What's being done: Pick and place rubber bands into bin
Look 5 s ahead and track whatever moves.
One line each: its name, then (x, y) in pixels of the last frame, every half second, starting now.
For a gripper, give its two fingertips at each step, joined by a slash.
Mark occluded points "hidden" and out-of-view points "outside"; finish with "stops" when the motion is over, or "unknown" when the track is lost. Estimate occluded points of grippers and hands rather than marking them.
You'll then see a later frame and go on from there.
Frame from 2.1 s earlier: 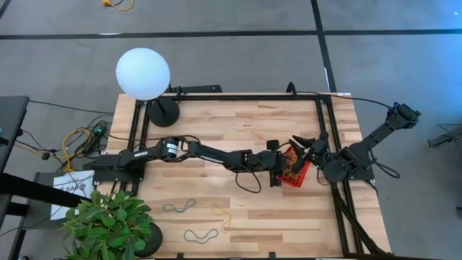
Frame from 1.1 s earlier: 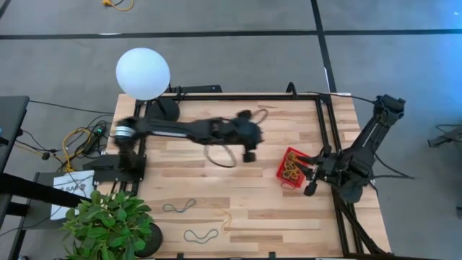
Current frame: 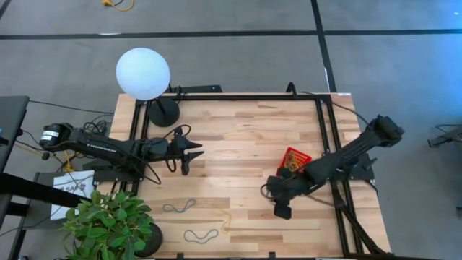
robot's right gripper: (271, 200)/(271, 196) (280, 202)/(281, 198) (287, 195)/(287, 191) (291, 190)/(291, 185) (292, 186)/(292, 186) (294, 190)/(293, 189) (296, 191)/(295, 186) (297, 185)/(296, 182) (288, 189)/(288, 189) (291, 161)/(291, 161) (303, 162)/(304, 161)

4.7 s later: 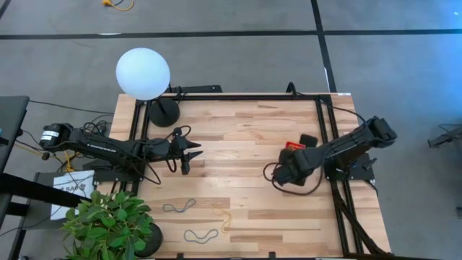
robot's left gripper: (201, 146)/(203, 151) (201, 146)/(203, 151) (194, 147)/(195, 152) (188, 175)/(186, 180) (191, 197)/(189, 203) (196, 198)/(195, 203) (189, 198)/(189, 200) (188, 193)/(187, 197) (191, 191)/(190, 197) (188, 191)/(187, 197) (186, 189)/(184, 194)
robot's right gripper: (301, 157)/(301, 156) (297, 162)/(298, 158) (259, 174)/(259, 168) (245, 173)/(244, 167) (228, 174)/(226, 168) (227, 177)/(226, 171) (227, 178)/(226, 172) (227, 178)/(226, 173) (226, 171)/(225, 166) (225, 165)/(225, 160) (225, 159)/(225, 154)

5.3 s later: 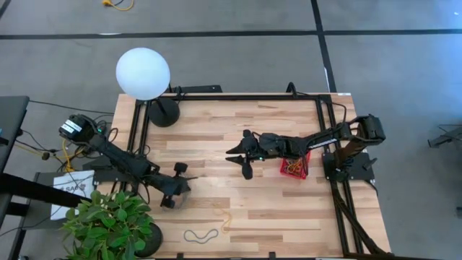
green rubber band: (180, 201) (212, 162) (214, 159) (216, 157) (217, 155) hidden hidden hidden hidden (292, 159) (292, 159)
robot's left gripper: (190, 190)/(190, 191) (211, 153)/(211, 153) (214, 147)/(214, 147) (214, 147)/(214, 147) (213, 145)/(214, 147) (204, 135)/(207, 142) (193, 132)/(196, 138) (192, 130)/(196, 136) (199, 141)/(202, 148) (208, 169)/(207, 176) (200, 197)/(197, 204)
robot's right gripper: (225, 158)/(226, 153) (226, 158)/(227, 153) (211, 155)/(213, 150) (213, 150)/(213, 147) (214, 151)/(214, 151) (231, 140)/(231, 140) (287, 141)/(287, 141) (294, 157)/(296, 156) (284, 160)/(289, 157) (240, 178)/(241, 173) (225, 204)/(226, 198)

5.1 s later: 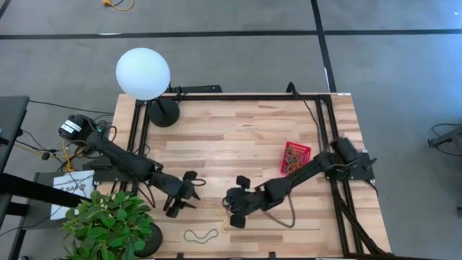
yellow rubber band: (224, 220) (224, 220) (224, 220) hidden hidden hidden hidden hidden (292, 162) stops
robot's left gripper: (200, 200)/(197, 207) (199, 201)/(196, 209) (199, 201)/(196, 209) (199, 201)/(196, 208) (199, 201)/(196, 208) (199, 201)/(196, 208) (199, 200)/(196, 208) (199, 200)/(196, 208) (199, 201)/(196, 208) (197, 214)/(193, 221) (208, 226)/(204, 233)
robot's right gripper: (225, 205)/(226, 199) (221, 214)/(223, 208) (227, 217)/(228, 211) (228, 212)/(228, 211) (262, 182)/(262, 182) (292, 164)/(292, 164) (291, 161)/(291, 161) (293, 161)/(296, 159) (286, 166)/(290, 163) (258, 187)/(261, 183) (252, 181)/(255, 176)

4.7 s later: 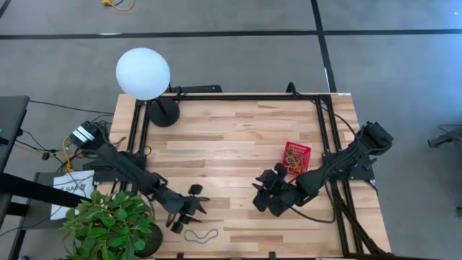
green rubber band: (201, 236) (201, 236) (201, 236) (203, 233) (213, 215) (222, 188) (220, 184) (221, 185) (224, 183) (228, 178) (233, 172)
robot's left gripper: (205, 214)/(202, 222) (214, 229)/(209, 236) (218, 226)/(214, 233) (216, 227)/(214, 231) (222, 210)/(222, 210) (219, 187)/(219, 187) (217, 183)/(217, 183) (218, 178)/(218, 178) (221, 179)/(221, 179) (221, 178)/(221, 178) (217, 174)/(217, 178)
robot's right gripper: (252, 184)/(255, 179) (252, 181)/(255, 177) (252, 181)/(255, 177) (252, 181)/(255, 176) (250, 182)/(253, 177) (232, 181)/(235, 176) (220, 184)/(221, 178) (216, 185)/(217, 179) (215, 181)/(217, 175) (218, 177)/(218, 177) (223, 174)/(223, 174)

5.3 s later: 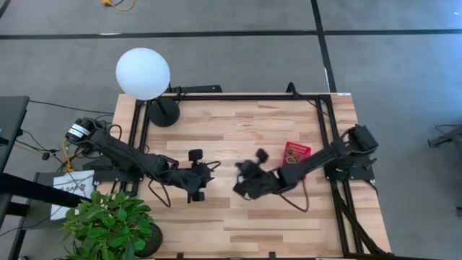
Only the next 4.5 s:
green rubber band: (236, 169) hidden hidden hidden hidden (291, 165) stops
robot's left gripper: (214, 171)/(214, 177) (212, 171)/(213, 176) (212, 171)/(213, 176) (208, 174)/(208, 179) (196, 168)/(196, 173) (170, 160)/(169, 165) (166, 153)/(164, 158) (177, 155)/(176, 160) (177, 147)/(177, 152) (181, 149)/(180, 154)
robot's right gripper: (234, 165)/(234, 165) (285, 151)/(285, 151) (295, 156)/(298, 154) (286, 164)/(292, 159) (279, 167)/(284, 161) (296, 164)/(297, 156) (303, 179)/(301, 171) (309, 163)/(307, 155) (302, 164)/(300, 156) (296, 163)/(294, 155)

